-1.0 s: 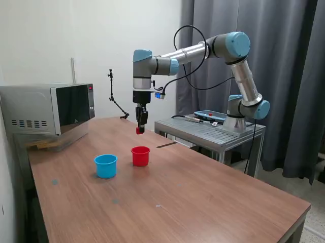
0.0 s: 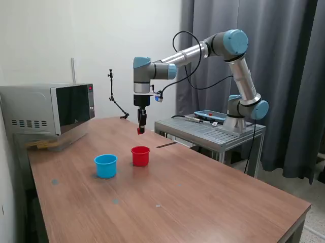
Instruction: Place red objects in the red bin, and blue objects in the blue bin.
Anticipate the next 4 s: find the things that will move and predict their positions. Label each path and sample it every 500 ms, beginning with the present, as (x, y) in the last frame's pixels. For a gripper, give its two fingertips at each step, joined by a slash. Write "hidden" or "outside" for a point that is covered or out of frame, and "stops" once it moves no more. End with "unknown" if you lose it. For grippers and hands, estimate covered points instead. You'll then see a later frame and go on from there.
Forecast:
small red block: (140, 131) (141, 135) (142, 140) (142, 144) hidden hidden hidden hidden hidden
gripper: (142, 132)/(142, 132) (141, 137)/(141, 137) (143, 142)/(143, 142) (143, 146)/(143, 146) (143, 147)/(143, 147) (142, 141)/(144, 147) (144, 133)/(147, 138) (154, 120)/(158, 125) (167, 101)/(173, 104)

